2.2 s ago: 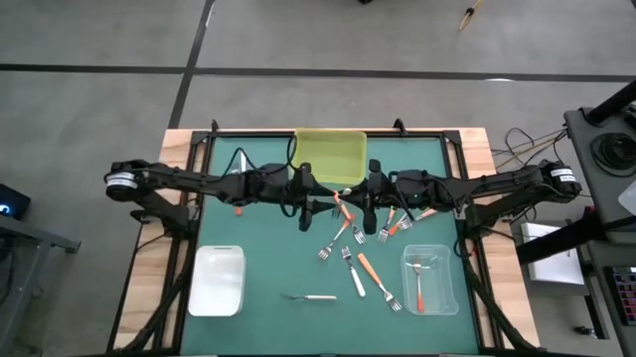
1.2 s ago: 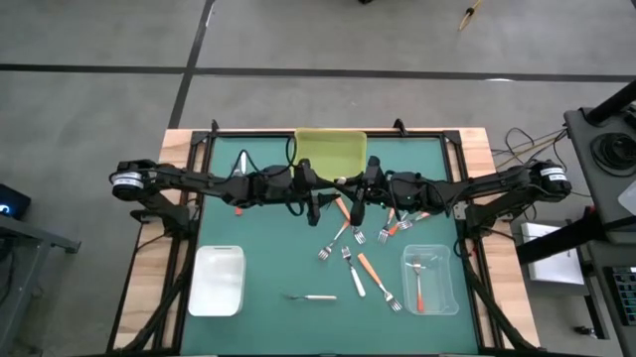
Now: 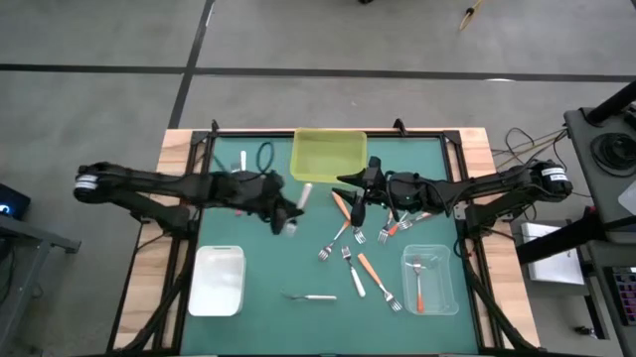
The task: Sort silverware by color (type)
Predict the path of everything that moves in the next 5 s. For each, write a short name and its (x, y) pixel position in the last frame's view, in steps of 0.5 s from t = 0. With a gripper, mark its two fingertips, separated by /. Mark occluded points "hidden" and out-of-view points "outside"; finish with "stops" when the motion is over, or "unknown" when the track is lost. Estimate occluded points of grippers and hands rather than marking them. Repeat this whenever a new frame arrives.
white-handled fork: (299, 210) (256, 250) (223, 276) (216, 282) (217, 282) (218, 282) (220, 282) (222, 280) (225, 281) stops
robot's left gripper: (301, 211)/(301, 212) (257, 258)/(258, 258) (226, 272)/(227, 272) (218, 279)/(219, 280) (218, 277)/(220, 277) (222, 279)/(224, 280) (224, 278)/(226, 279) (226, 275)/(228, 276) (224, 276)/(228, 278) (231, 280)/(234, 283) (242, 248)/(244, 252)
robot's right gripper: (332, 188)/(336, 179) (333, 180)/(338, 171) (334, 173)/(339, 164) stops

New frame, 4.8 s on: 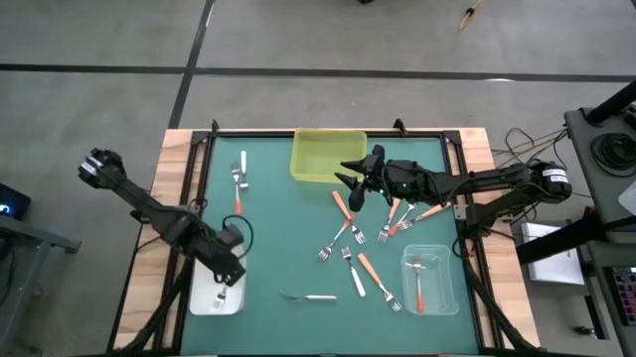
orange-handled fork: (348, 216) (348, 216) (348, 216) (348, 216) (348, 216) (348, 216) (348, 216) (348, 216) (347, 216) (347, 215) (329, 192)
robot's left gripper: (236, 264)/(238, 267) (249, 224)/(250, 228) (264, 198)/(265, 203) (264, 182)/(265, 187) (248, 173)/(250, 179) stops
robot's right gripper: (335, 173)/(339, 165) (336, 174)/(340, 169) (337, 181)/(339, 178) (331, 188)/(334, 184) (333, 196)/(336, 193) (341, 211)/(345, 208) (340, 210)/(348, 202) (341, 213)/(348, 206) (341, 212)/(344, 209) (340, 210)/(341, 208) (325, 201)/(326, 199)

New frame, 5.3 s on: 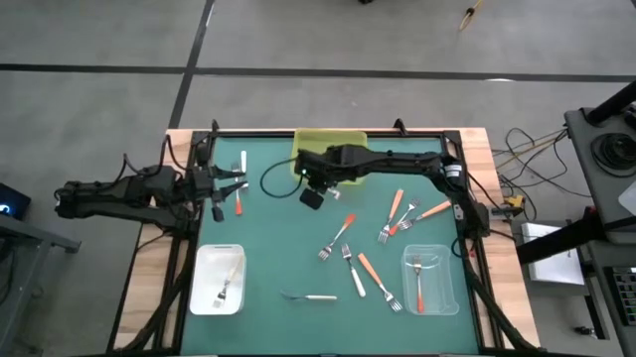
orange-handled fork: (319, 178) (323, 157) (323, 148) (321, 148) (321, 152) (322, 155) (324, 157) stops
robot's right gripper: (315, 180)/(316, 178) (315, 151)/(316, 149) (319, 141)/(320, 139) (319, 150)/(319, 147) (321, 154)/(321, 152) (321, 158)/(322, 156) (321, 159)/(322, 155) (321, 156)/(321, 152) (326, 156)/(327, 156) (325, 161)/(325, 161) (330, 166)/(330, 166)

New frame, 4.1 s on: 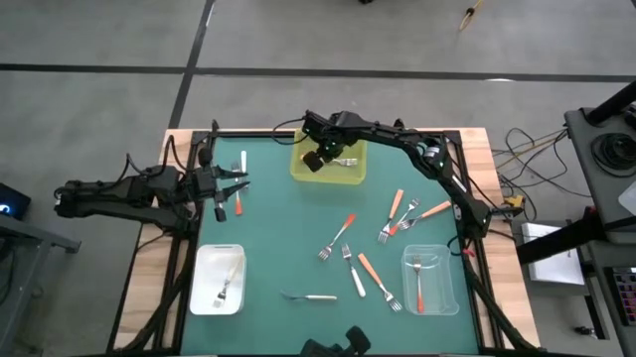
robot's right gripper: (326, 157)/(326, 157) (325, 162)/(325, 162) (330, 164)/(330, 164) (335, 165)/(335, 165) (334, 161)/(334, 161) (328, 152)/(328, 152) (313, 152)/(313, 152) (329, 141)/(329, 141) (333, 145)/(333, 145) (338, 150)/(338, 150) (321, 155)/(321, 155)

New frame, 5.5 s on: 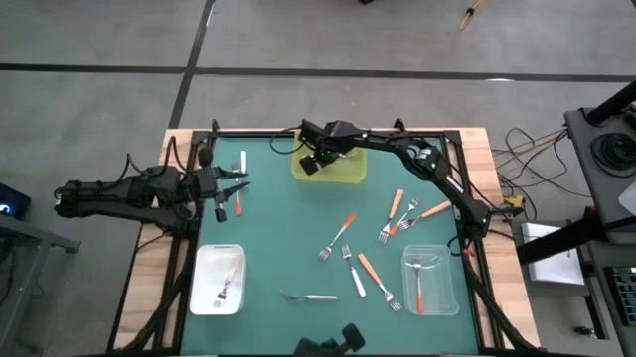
robot's left gripper: (249, 175)/(250, 181) (249, 175)/(250, 181) (249, 176)/(250, 181) (249, 175)/(250, 180) (258, 182)/(259, 187) (267, 189)/(269, 194) (276, 191)/(278, 196) stops
robot's right gripper: (324, 159)/(324, 159) (326, 149)/(326, 149) (330, 149)/(330, 149) (325, 143)/(325, 143) (319, 160)/(319, 160) (337, 203)/(337, 203) (355, 234)/(355, 234) (359, 246)/(359, 246) (363, 243)/(363, 243) (347, 234)/(347, 234) (335, 225)/(335, 225)

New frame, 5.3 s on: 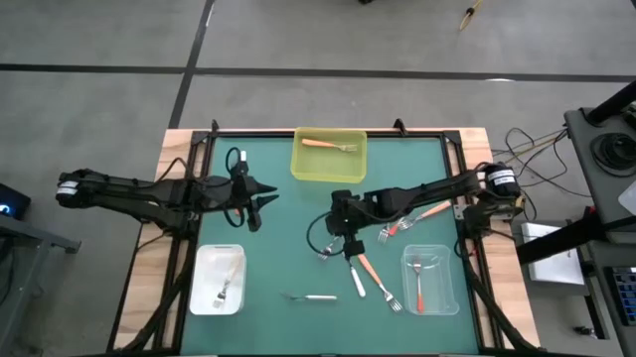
red-handled fork: (337, 237) (337, 237) (337, 238) (338, 240) (339, 241) (339, 241) (338, 237) (335, 233) (331, 224) (328, 207) (336, 207)
robot's left gripper: (277, 189)/(278, 194) (277, 189)/(279, 194) (278, 189)/(279, 194) (280, 190)/(282, 195) (282, 191)/(283, 196) (282, 191)/(283, 196) (282, 191)/(283, 197) (282, 191)/(283, 196) (274, 180)/(275, 185) (261, 172)/(263, 177) (261, 173)/(263, 179)
robot's right gripper: (331, 228)/(331, 228) (333, 237)/(333, 237) (334, 241)/(332, 233) (332, 245)/(330, 235) (334, 250)/(332, 241) (335, 252)/(334, 243) (332, 239)/(331, 236) (330, 237)/(329, 237) (324, 223)/(324, 223) (320, 205)/(320, 205) (329, 203)/(329, 203)

